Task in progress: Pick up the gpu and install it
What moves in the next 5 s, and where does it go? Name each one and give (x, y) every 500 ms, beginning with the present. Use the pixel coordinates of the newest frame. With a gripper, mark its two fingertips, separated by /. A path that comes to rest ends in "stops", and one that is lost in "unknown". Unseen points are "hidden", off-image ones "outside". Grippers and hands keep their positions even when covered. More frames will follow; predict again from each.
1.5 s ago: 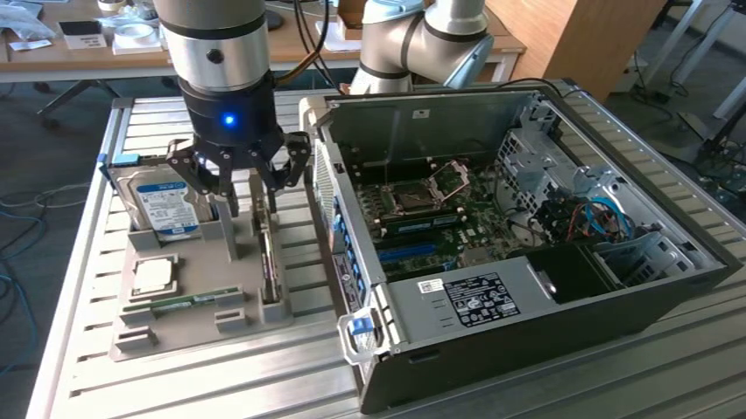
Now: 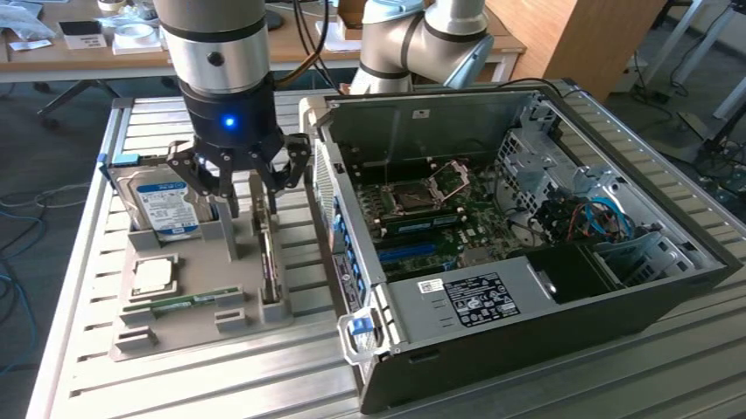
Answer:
gripper: (274, 211)/(239, 215) (274, 216)/(240, 219) (275, 220)/(241, 224) (275, 222)/(242, 226) (275, 222)/(242, 226) (275, 224)/(242, 228) (275, 225)/(242, 228) (275, 226)/(243, 230) (276, 231)/(244, 235) stops

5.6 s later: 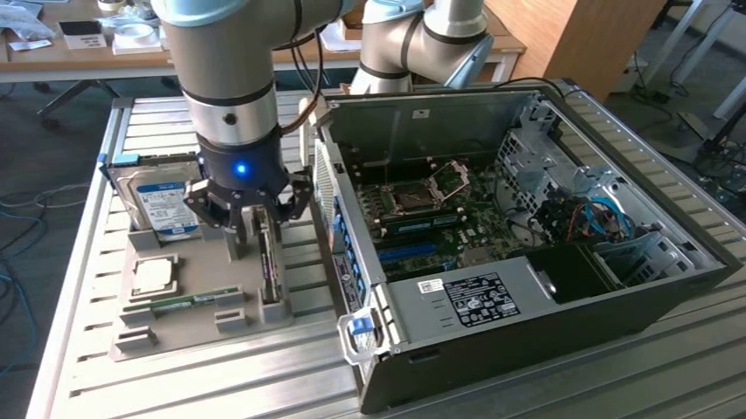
gripper: (279, 239)/(248, 243) (280, 244)/(248, 248) (280, 246)/(249, 250) (281, 249)/(250, 253) (282, 252)/(251, 256) stops

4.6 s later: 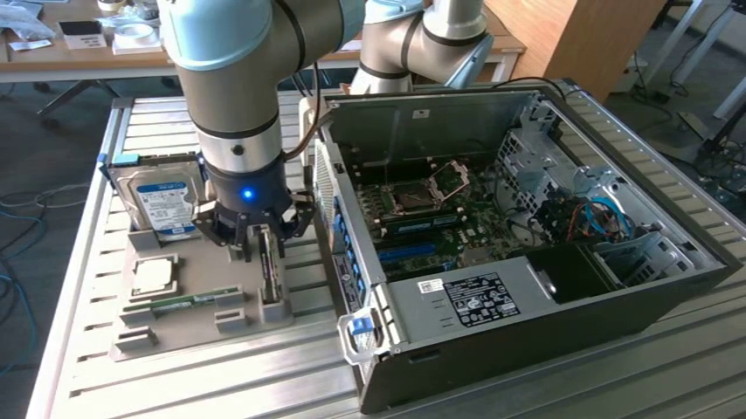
graphics card: (268, 255) (268, 255) (267, 255) (267, 255) (267, 255) (267, 255) (267, 255) (267, 254) (266, 248) (263, 237) (261, 225)
gripper: (283, 255)/(252, 259) (280, 255)/(256, 259) (280, 255)/(256, 259) (274, 256)/(261, 258) (274, 256)/(261, 258) (274, 256)/(261, 258) (274, 256)/(261, 258) (274, 256)/(261, 258) (273, 249)/(260, 251) (272, 238)/(258, 240) (270, 226)/(255, 229)

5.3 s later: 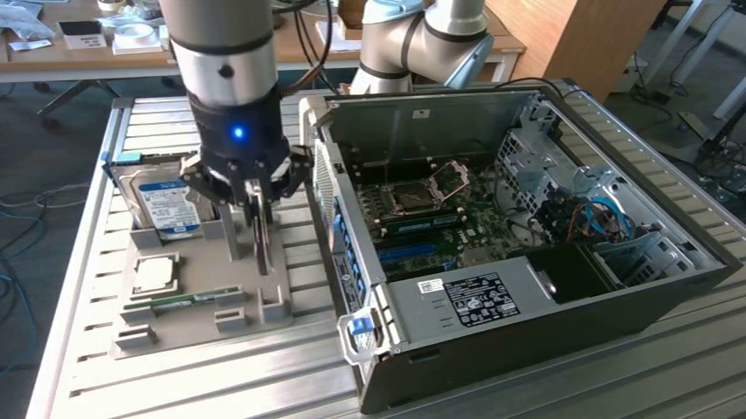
graphics card: (259, 218) (257, 204) (256, 191) (254, 178) (252, 168) (251, 167) (250, 159) (250, 150) (251, 144) (253, 139) (255, 133)
gripper: (269, 219)/(254, 221) (267, 206)/(252, 208) (265, 193)/(249, 195) (263, 180)/(247, 182) (262, 172)/(245, 173) (262, 171)/(245, 173) (261, 167)/(244, 169) (259, 151)/(241, 153) (257, 139)/(239, 140) stops

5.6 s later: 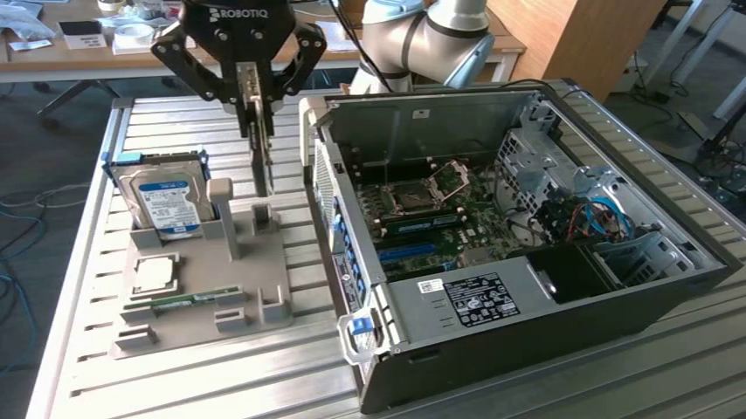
graphics card: (256, 126) (272, 125) (287, 123) (305, 122) (323, 121) (342, 121) (360, 120) (372, 120) (382, 119) (401, 118) (426, 116)
gripper: (269, 133)/(251, 135) (283, 131)/(265, 133) (297, 130)/(279, 131) (314, 128)/(297, 129) (331, 126)/(314, 128) (349, 124)/(333, 126) (364, 123)/(349, 124) (375, 122)/(360, 123) (386, 121)/(371, 122) (399, 120)/(383, 121) (436, 116)/(421, 117)

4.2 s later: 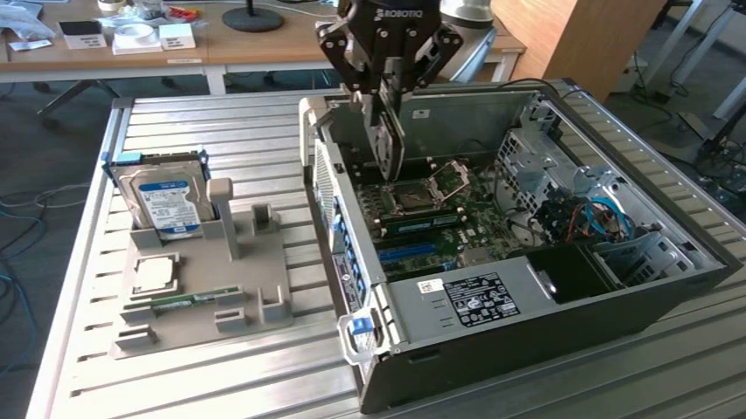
graphics card: (386, 119) (412, 117) (435, 116) (457, 115) (470, 114) (484, 113) (497, 112) (508, 110) (519, 110) (531, 109) (542, 108)
gripper: (390, 120)/(375, 122) (405, 119)/(390, 120) (451, 114)/(437, 116) (465, 113)/(451, 114) (479, 112)/(466, 113) (494, 110)/(481, 111) (506, 109)/(494, 110) (519, 108)/(506, 109) (531, 106)/(519, 107) (543, 105)/(531, 106) (554, 104)/(542, 105)

